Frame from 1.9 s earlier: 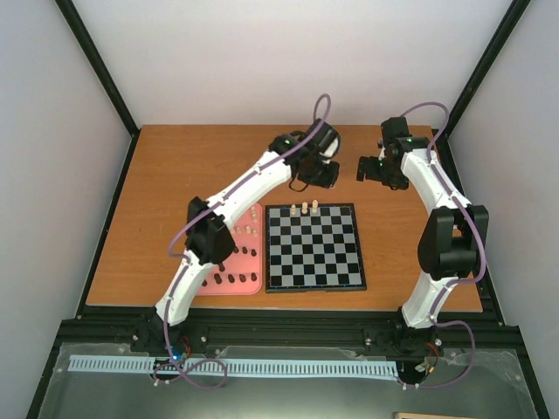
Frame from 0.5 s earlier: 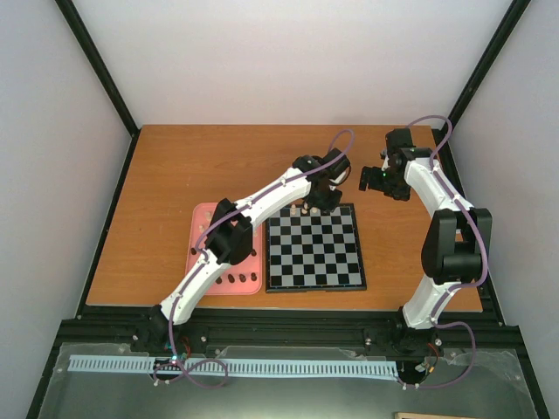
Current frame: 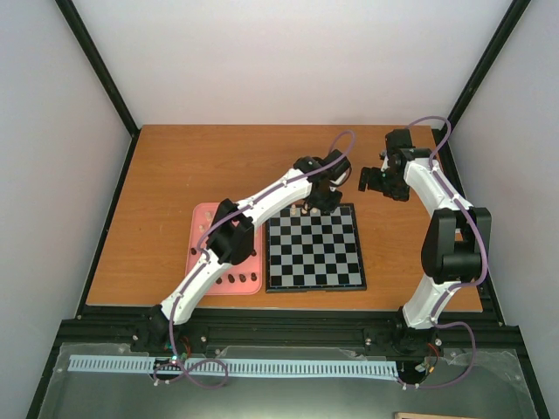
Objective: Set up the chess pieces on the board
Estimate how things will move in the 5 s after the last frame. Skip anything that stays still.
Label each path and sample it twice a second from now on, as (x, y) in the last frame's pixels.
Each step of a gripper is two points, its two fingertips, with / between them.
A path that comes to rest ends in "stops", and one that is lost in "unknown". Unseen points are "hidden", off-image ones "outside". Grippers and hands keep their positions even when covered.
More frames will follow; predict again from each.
robot's left gripper: (326, 208)/(329, 209) (323, 208)/(330, 211) (323, 207)/(332, 211) (327, 197)/(337, 202) (278, 160)/(306, 166) (204, 169)/(238, 170) (162, 199)/(195, 191) (161, 211)/(193, 202) stops
robot's right gripper: (361, 188)/(391, 196) (360, 189)/(390, 197) (359, 189)/(389, 197) (358, 189)/(388, 197) (358, 185)/(388, 193) (340, 170)/(371, 174) (269, 168)/(295, 163) (233, 203)/(251, 196) (233, 210)/(249, 202) stops

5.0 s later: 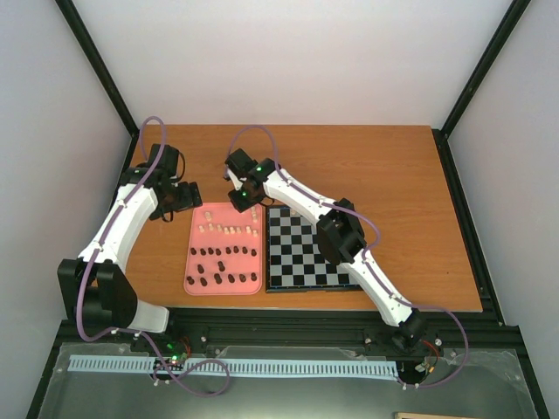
robot's right gripper: (235, 208)/(244, 203) (241, 210)/(245, 207) (242, 206)/(245, 204) (264, 166)/(268, 165) (331, 192)/(335, 192) (334, 204)/(338, 204) (334, 209)/(338, 208) (335, 208)/(340, 208) (334, 208)/(338, 207) (332, 210)/(340, 210) (333, 201)/(343, 201)

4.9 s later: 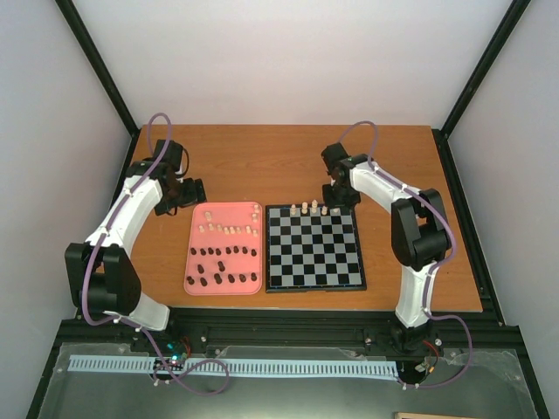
white chess knight: (208, 216) (208, 216) (208, 216) (209, 216) (212, 212) hidden hidden hidden (282, 209) stops
robot's left gripper: (171, 207)/(202, 199) (184, 209)/(208, 204) (204, 213)/(222, 210) (208, 217)/(221, 214) (212, 215)/(217, 215) (240, 184)/(245, 184) (279, 203)/(284, 204) (278, 209)/(282, 211) (279, 212)/(284, 213) (282, 209)/(287, 210) (282, 208)/(288, 209)
robot's right gripper: (333, 205)/(342, 205) (330, 175)/(342, 174) (331, 171)/(342, 170) (331, 173)/(343, 172) (332, 174)/(343, 173) (332, 174)/(344, 173) (337, 175)/(348, 174) (338, 177)/(349, 177) (338, 180)/(350, 179) stops

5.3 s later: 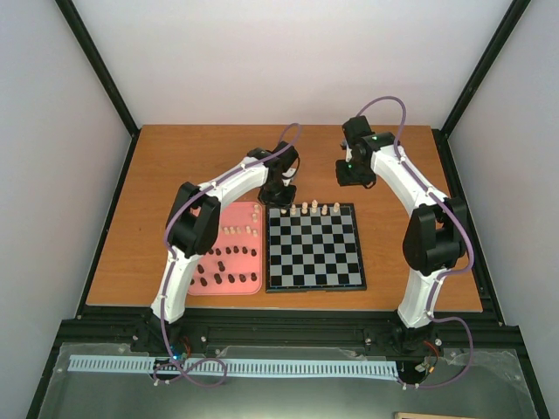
white chess rook: (256, 209) (256, 209) (256, 209) (256, 209) (256, 209) (256, 209) (258, 206) (261, 202) (267, 202) (274, 211) (273, 211)
robot's left gripper: (282, 208)/(288, 209) (281, 209)/(290, 210) (280, 206)/(290, 208) (267, 195)/(279, 197) (247, 204)/(258, 206) (251, 209)/(262, 210) (256, 208)/(263, 208) (257, 207)/(260, 208) (272, 200)/(275, 200) (274, 209)/(278, 209) (274, 209)/(277, 209)

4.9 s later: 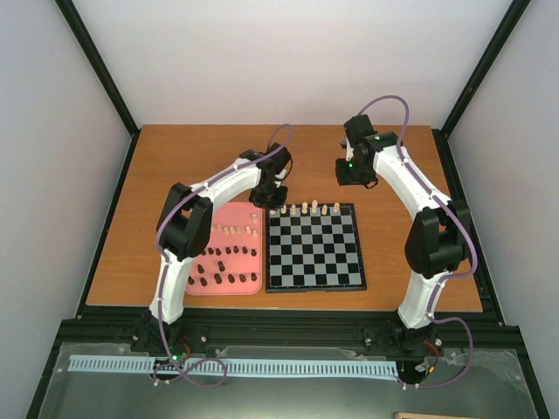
robot's left gripper: (274, 209)/(277, 210) (275, 209)/(278, 209) (272, 209)/(280, 211) (268, 204)/(281, 206) (254, 189)/(270, 191) (195, 206)/(213, 204) (180, 211)/(207, 207) (175, 209)/(208, 203) stops
robot's right gripper: (340, 181)/(352, 181) (340, 181)/(352, 181) (340, 181)/(352, 181) (340, 181)/(351, 181) (322, 175)/(334, 174) (273, 182)/(284, 179) (241, 215)/(252, 211) (246, 218)/(257, 213) (250, 221)/(259, 217) (254, 215)/(258, 214) (252, 215)/(254, 215)

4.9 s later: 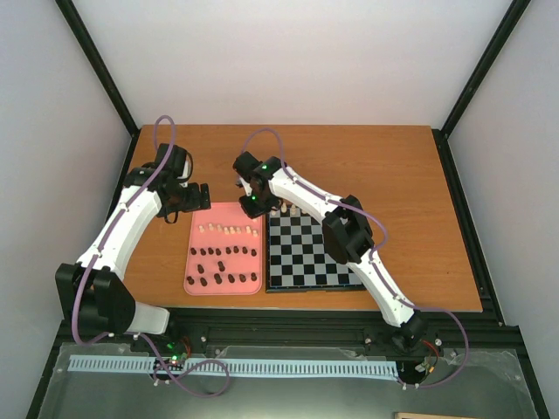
white chess rook: hidden hidden (336, 194) (346, 206) stops
robot's left gripper: (174, 208)/(207, 202) (174, 209)/(207, 204) (177, 210)/(209, 205) (179, 211)/(211, 206) (179, 210)/(211, 205) (179, 210)/(211, 205) (179, 210)/(211, 205) (179, 210)/(211, 205) (179, 210)/(211, 205) (179, 211)/(211, 206) (190, 224)/(212, 219)
robot's right gripper: (253, 216)/(255, 215) (256, 183)/(258, 182) (333, 190)/(335, 189) (345, 203)/(348, 203) (345, 202)/(347, 202) (344, 208)/(347, 208) (344, 206)/(346, 206) (342, 206)/(348, 206) (337, 200)/(356, 198) (331, 183)/(363, 181) (306, 176)/(339, 171)

